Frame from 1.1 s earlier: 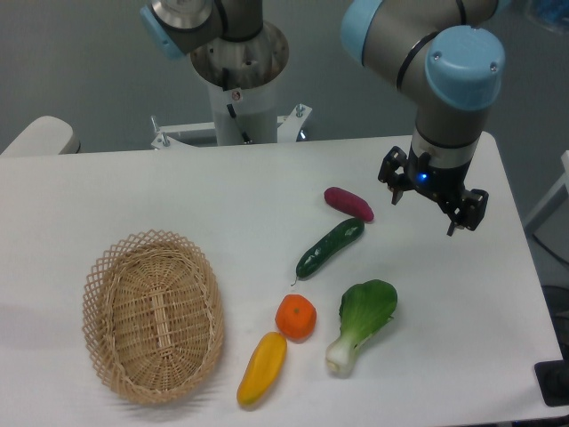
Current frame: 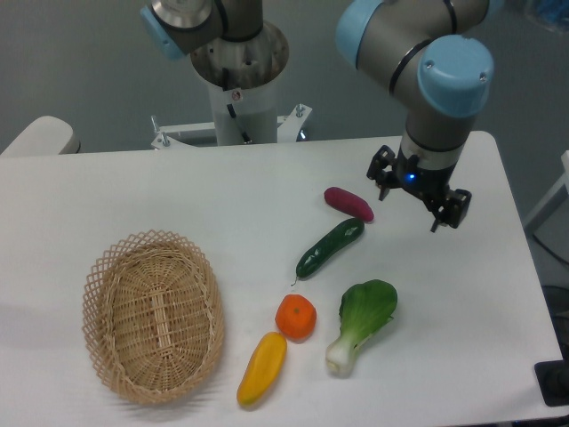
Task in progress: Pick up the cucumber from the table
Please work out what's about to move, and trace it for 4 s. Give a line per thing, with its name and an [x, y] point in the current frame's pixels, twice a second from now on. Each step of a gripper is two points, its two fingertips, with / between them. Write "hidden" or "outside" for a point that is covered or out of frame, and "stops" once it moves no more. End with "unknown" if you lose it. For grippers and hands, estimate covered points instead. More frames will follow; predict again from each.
dark green cucumber: [330, 248] [330, 248] [330, 248] [329, 248] [328, 250] [327, 251] [343, 255] [382, 253] [428, 237]
gripper: [436, 226]/[388, 197] [399, 235]/[354, 212] [372, 243]/[332, 220] [352, 249]/[317, 222] [347, 249]/[313, 222] [339, 245]/[331, 238] [352, 248]/[344, 241] [395, 246]/[384, 239] [453, 225]/[443, 218]

